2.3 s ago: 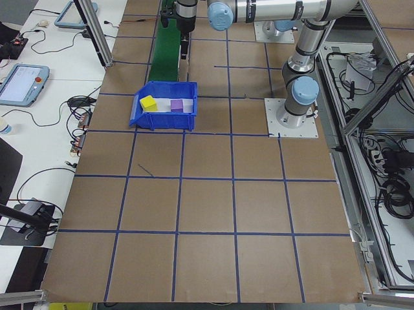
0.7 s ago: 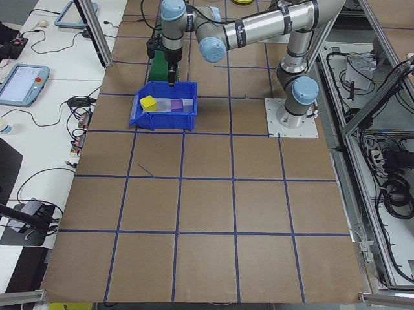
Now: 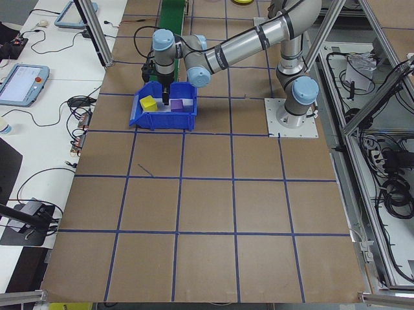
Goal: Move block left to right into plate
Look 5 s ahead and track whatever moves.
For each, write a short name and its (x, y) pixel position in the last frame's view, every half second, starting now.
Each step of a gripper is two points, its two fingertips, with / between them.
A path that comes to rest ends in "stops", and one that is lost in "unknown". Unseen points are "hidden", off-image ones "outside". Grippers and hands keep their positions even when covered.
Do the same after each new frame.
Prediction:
purple block: (177, 106) (175, 105) (173, 105) (171, 104) (164, 85) (156, 64) (156, 65) (158, 68) (160, 67) (161, 66) hidden
robot's left gripper: (166, 103)/(168, 90) (173, 110)/(174, 97) (180, 111)/(180, 101) (175, 108)/(175, 101) (162, 90)/(163, 84) (159, 66)/(160, 59) (158, 69)/(160, 62) (161, 72)/(163, 60) (163, 69)/(164, 58) (154, 76)/(157, 65) (152, 86)/(155, 75)

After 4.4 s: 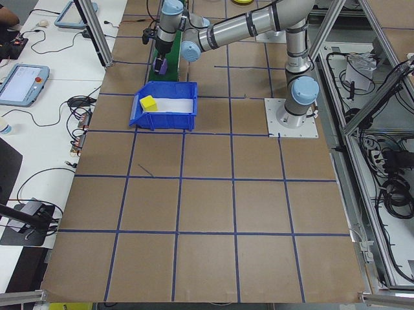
purple block: (161, 66) hidden hidden hidden hidden hidden (164, 42) (165, 39) (165, 36) (166, 31) (166, 27)
robot's left gripper: (156, 73)/(160, 63) (152, 84)/(155, 73) (149, 93)/(153, 82) (146, 101)/(150, 90) (144, 102)/(154, 93) (146, 102)/(158, 93) (146, 102)/(159, 92) (140, 106)/(153, 96) (141, 108)/(153, 98) (146, 110)/(158, 99) (148, 110)/(158, 101)
robot's right gripper: outside outside outside outside (168, 2)/outside (166, 4)/(169, 1) (164, 5)/(167, 3) (163, 7)/(165, 5) stops

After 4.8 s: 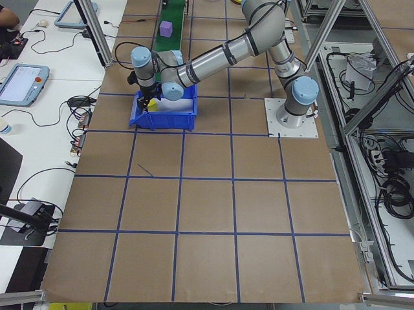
yellow block: (149, 104) (148, 100) (146, 97) (148, 84) (151, 72) (154, 65) (157, 63) (161, 65) (164, 66) (165, 61) (165, 57)
robot's left gripper: (147, 110)/(159, 100) (149, 109)/(156, 103) (146, 103)/(153, 97) (147, 83)/(155, 77) (151, 75)/(158, 69) (155, 68)/(162, 62) (158, 67)/(166, 60) (157, 70)/(168, 61) (156, 66)/(167, 58) (171, 68)/(181, 58) (178, 69)/(188, 58)
robot's right gripper: (164, 9)/(166, 7) (164, 10)/(166, 9) (163, 10)/(166, 9) (163, 10)/(167, 10) (164, 12)/(168, 11) (166, 15)/(168, 14) (169, 7)/(171, 5) outside outside outside outside

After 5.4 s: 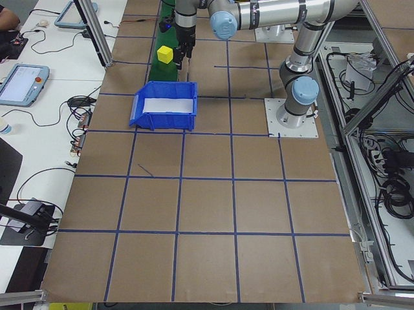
yellow block: (165, 54) (166, 50) (166, 47) (167, 44) (167, 40) (168, 37) (168, 34) (169, 31) (169, 27) (170, 24) (170, 20)
robot's right gripper: outside outside outside (169, 5)/(174, 3) (167, 8)/(173, 7) stops

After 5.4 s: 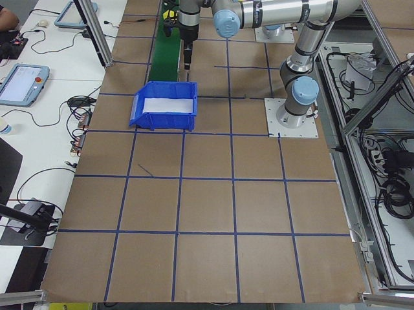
robot's left gripper: (187, 68)/(187, 56) (187, 68)/(187, 56) (187, 68)/(187, 56) (187, 68)/(187, 56) (187, 68)/(187, 56) (187, 69)/(187, 56) (187, 69)/(187, 56) (187, 67)/(188, 55) (191, 62)/(192, 50) (194, 60)/(195, 48) (194, 59)/(195, 46)
robot's right gripper: (166, 10)/(171, 9) (165, 10)/(170, 10) (167, 13)/(170, 12) (170, 10)/(171, 8) outside outside outside outside outside outside outside

